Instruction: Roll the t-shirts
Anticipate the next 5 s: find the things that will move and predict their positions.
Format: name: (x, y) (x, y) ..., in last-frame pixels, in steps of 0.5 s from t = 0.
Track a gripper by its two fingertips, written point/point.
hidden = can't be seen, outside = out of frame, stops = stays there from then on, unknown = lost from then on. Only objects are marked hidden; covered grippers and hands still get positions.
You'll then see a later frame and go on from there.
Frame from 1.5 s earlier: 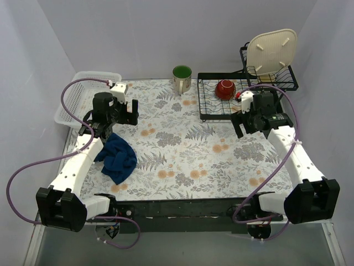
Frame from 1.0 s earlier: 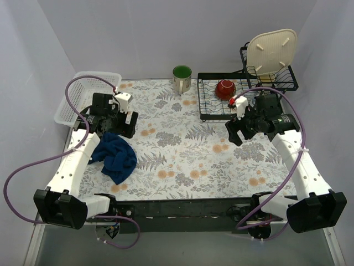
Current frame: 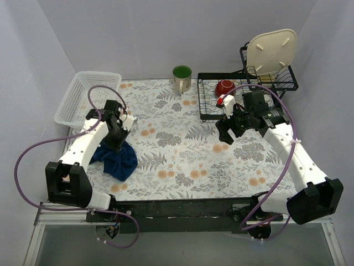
blue t-shirt: (116, 157) (134, 151) (153, 145) (155, 145) (155, 145) (155, 145) (155, 145) (171, 137) (170, 138) (167, 140) (167, 140)
robot's left gripper: (118, 151)/(119, 152) (155, 120)/(156, 120) (177, 105)/(181, 109) (108, 109)/(124, 108) (94, 127)/(112, 123) (95, 127)/(113, 123) (100, 124)/(115, 121) (117, 147)/(129, 147) (128, 152)/(139, 155) (91, 109)/(108, 106) (80, 104)/(93, 96)
robot's right gripper: (220, 138)/(230, 125) (224, 135)/(237, 122) (227, 133)/(240, 120) (182, 145)/(182, 131) (160, 158)/(157, 146) (166, 160)/(164, 155) (159, 118)/(159, 118) (214, 107)/(214, 107) (217, 111)/(217, 111) (179, 118)/(183, 106) (139, 158)/(138, 150)

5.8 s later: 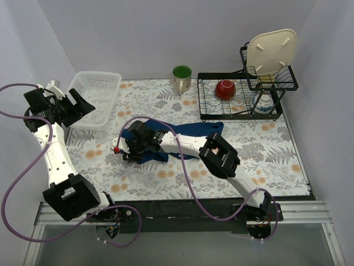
robot's left gripper: (81, 116)/(94, 107) (83, 121)/(96, 112) (85, 121)/(97, 112) (85, 120)/(97, 111) (86, 119)/(98, 110) stops
robot's right gripper: (128, 161)/(127, 153) (128, 160)/(127, 152) (127, 155)/(127, 149) (128, 152)/(128, 151) (130, 146)/(130, 146) (134, 148)/(135, 145) (135, 149)/(135, 145) (130, 154)/(130, 149) (129, 159)/(128, 153) stops

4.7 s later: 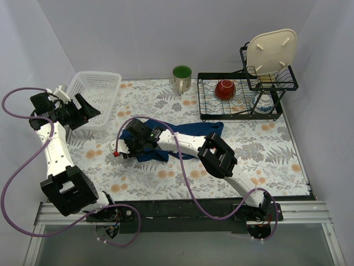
blue t-shirt: (167, 140) (167, 140) (167, 140) (167, 140) (169, 137) (172, 135) (173, 137) (174, 136) (173, 129) (172, 117) (166, 109)
robot's left gripper: (87, 120)/(99, 112) (88, 120)/(100, 112) (89, 121)/(100, 112) (89, 121)/(100, 113) (89, 110)/(100, 102) (125, 133)/(136, 132) (114, 141)/(122, 149) (114, 142)/(116, 150) (117, 146)/(118, 151) (102, 127)/(103, 128) (77, 94)/(78, 95)
robot's right gripper: (129, 156)/(127, 150) (129, 156)/(127, 151) (132, 155)/(130, 151) (129, 150)/(129, 150) (149, 104)/(149, 104) (211, 93)/(211, 93) (218, 102)/(218, 102) (223, 98)/(223, 98) (224, 98)/(224, 98) (228, 84)/(228, 84) (244, 52)/(244, 52)

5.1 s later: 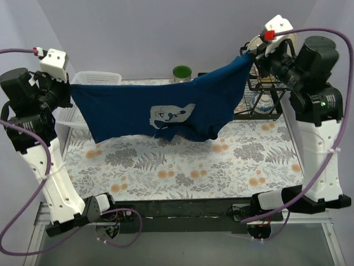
blue t-shirt: (164, 107) (170, 123) (172, 156) (164, 164) (167, 165) (165, 156) (164, 157) (163, 159) (163, 162) (163, 165) (162, 166)
robot's left gripper: (69, 85)/(71, 86) (43, 87)/(46, 87) outside/(3, 104) (106, 114)/(107, 114) (115, 119)/(116, 120) (111, 103)/(112, 104) (110, 102)/(111, 102) (112, 103)/(113, 104) (113, 114)/(113, 115) (108, 124)/(108, 125) (103, 133)/(103, 135)
robot's right gripper: (251, 51)/(251, 51) (295, 67)/(295, 67) (336, 79)/(336, 79) (225, 95)/(225, 95) (208, 95)/(208, 95) (211, 87)/(211, 87) (213, 92)/(213, 92) (217, 112)/(217, 112) (218, 131)/(218, 131) (212, 145)/(212, 145) (206, 158)/(206, 158)

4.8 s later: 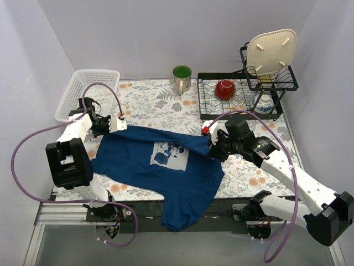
robot's left gripper: (106, 131)/(106, 132) (102, 140)/(102, 141) (99, 139)/(100, 146) (119, 140)/(124, 148) (123, 144)/(130, 149) (153, 129)/(159, 135) (179, 146)/(184, 150) (184, 148)/(189, 151) (183, 149)/(188, 152) (175, 139)/(180, 144) (156, 140)/(162, 144)
robot's right gripper: (208, 154)/(208, 154) (205, 166)/(205, 166) (206, 152)/(210, 144) (213, 138)/(221, 132) (217, 141)/(224, 137) (224, 145)/(227, 136) (220, 143)/(221, 135) (219, 140)/(219, 139) (224, 140)/(224, 135) (225, 127)/(227, 120) (213, 148)/(213, 146)

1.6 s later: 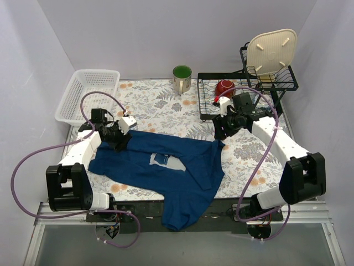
blue t-shirt: (162, 167) (163, 167) (164, 166) (165, 166) (166, 165) (167, 165) (167, 164) (168, 163) (169, 163) stops
robot's left gripper: (121, 140)/(127, 147) (123, 142)/(130, 147) (161, 133)/(166, 139) (183, 146)/(189, 151) (184, 148)/(189, 152) (183, 149)/(188, 152) (172, 138)/(178, 142) (152, 142)/(159, 145) (150, 146)/(157, 150) (153, 143)/(159, 146) (132, 130)/(135, 132)
robot's right gripper: (214, 137)/(223, 132) (219, 141)/(225, 136) (223, 144)/(225, 135) (220, 143)/(221, 136) (220, 139)/(220, 139) (229, 135)/(228, 130) (218, 131)/(220, 125) (215, 149)/(215, 148) (221, 146)/(221, 145) (225, 137)/(226, 136) (225, 132)/(226, 131)

